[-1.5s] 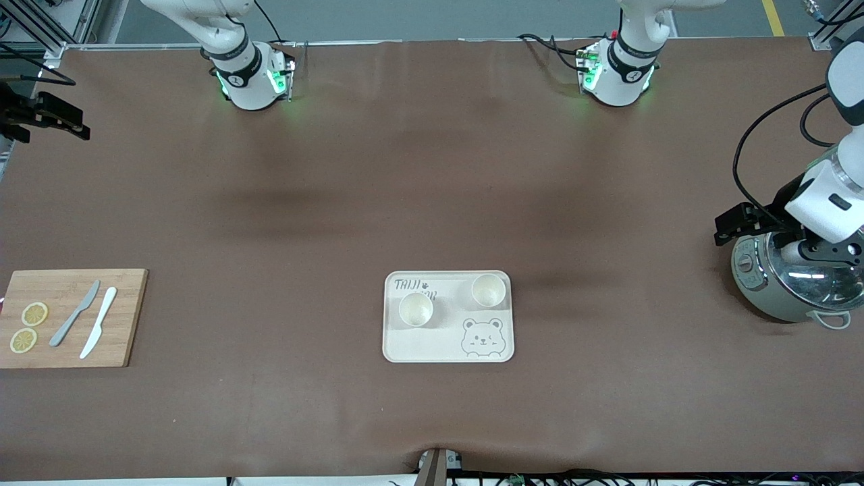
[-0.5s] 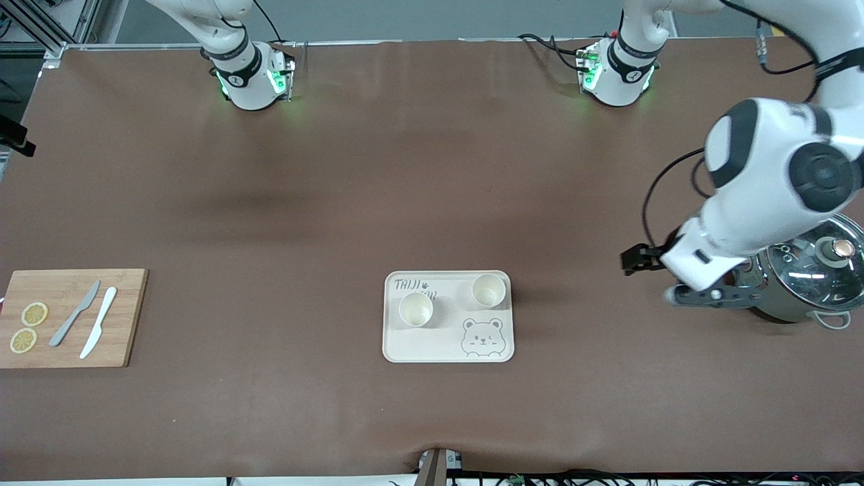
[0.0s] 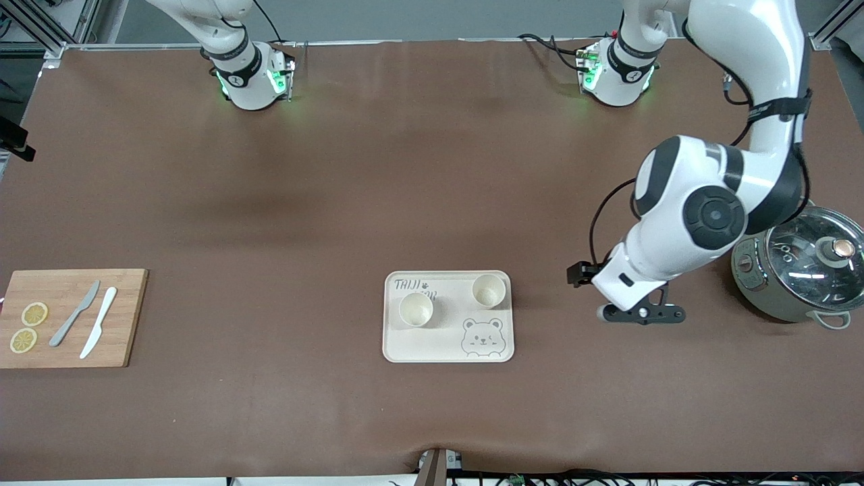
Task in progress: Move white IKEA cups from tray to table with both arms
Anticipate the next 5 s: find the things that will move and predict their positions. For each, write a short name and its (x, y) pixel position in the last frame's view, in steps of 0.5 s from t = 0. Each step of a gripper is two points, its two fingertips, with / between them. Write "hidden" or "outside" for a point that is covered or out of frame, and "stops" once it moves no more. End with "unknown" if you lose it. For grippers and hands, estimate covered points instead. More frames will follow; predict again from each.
white cup: (489, 290) (489, 290) (489, 290) (489, 290) (489, 290) (489, 290) (489, 290) (489, 290) (498, 286) (536, 266) (570, 243)
robot's left gripper: (576, 283)/(622, 284) (524, 295)/(565, 291) (498, 296)/(536, 291) (490, 294)/(527, 289) (487, 293)/(524, 288) (486, 289)/(522, 284) (489, 289)/(514, 281) (498, 284)/(499, 284) (507, 284)/(508, 284) (549, 267)/(551, 267) (588, 236)/(590, 236)
robot's right gripper: outside/(31, 157) outside/(49, 161) (9, 165)/(68, 166) (130, 225)/(177, 231) (259, 285)/(299, 293) (311, 304)/(349, 309) (352, 292)/(391, 293) (367, 298)/(404, 296) (362, 311)/(400, 311) (374, 315)/(411, 314) (376, 312)/(412, 310)

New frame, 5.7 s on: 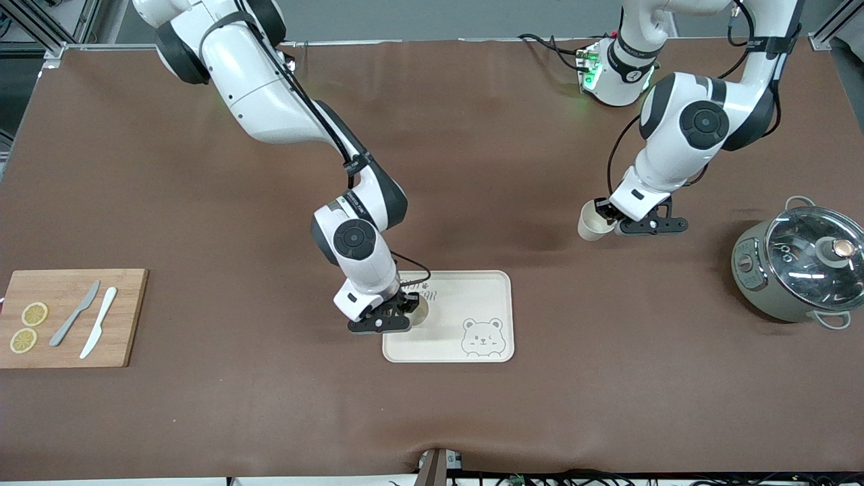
white cup: (413, 309) (410, 310) (399, 303) (302, 262) (213, 237) (193, 252) (220, 278) (239, 298) stops
robot's left gripper: (609, 221)/(610, 221) (610, 223)/(612, 223) (611, 224)/(612, 224) (610, 224)/(611, 224) (615, 223)/(616, 223) (617, 224)/(618, 224) (617, 224)/(618, 224) (611, 223)/(623, 224) (604, 221)/(638, 224) stops
robot's right gripper: (389, 316)/(403, 315) (398, 316)/(399, 316) (386, 306)/(387, 307) (277, 260)/(279, 260) (193, 236)/(195, 236) (179, 258)/(180, 258) (208, 285)/(209, 285) (228, 303)/(229, 303) (216, 306)/(234, 305) (157, 292)/(197, 288) (83, 225)/(130, 224)

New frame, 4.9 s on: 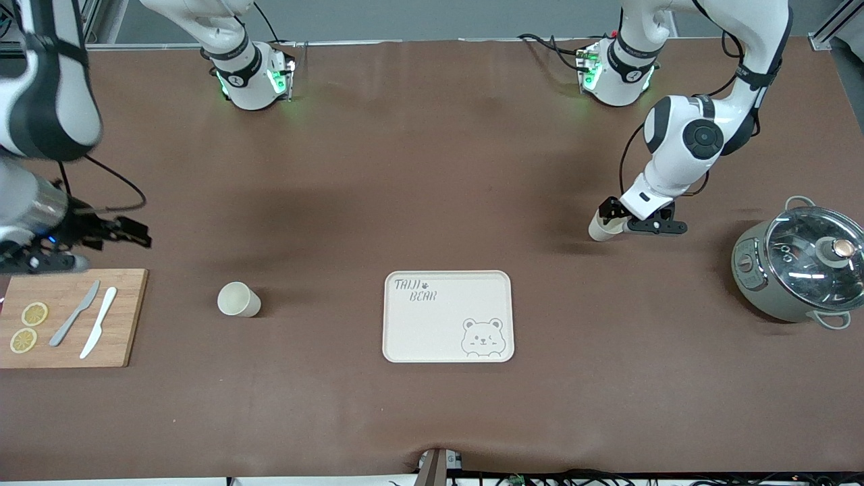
robot's left gripper: (605, 222)/(640, 224) (607, 218)/(643, 220) (617, 210)/(654, 212) (643, 194)/(687, 197) (694, 200)/(741, 199) (717, 203)/(765, 200) (727, 209)/(781, 207) (715, 221)/(771, 222) (710, 218)/(767, 221) (715, 218)/(773, 222) (720, 210)/(778, 217)
robot's right gripper: (101, 244)/(146, 242) (65, 188)/(112, 194) (75, 182)/(123, 189) (47, 165)/(105, 169) (47, 167)/(105, 171) (45, 169)/(102, 176) (47, 169)/(102, 177) (47, 171)/(102, 179) (46, 172)/(101, 179) (36, 170)/(91, 179) (26, 148)/(84, 156)

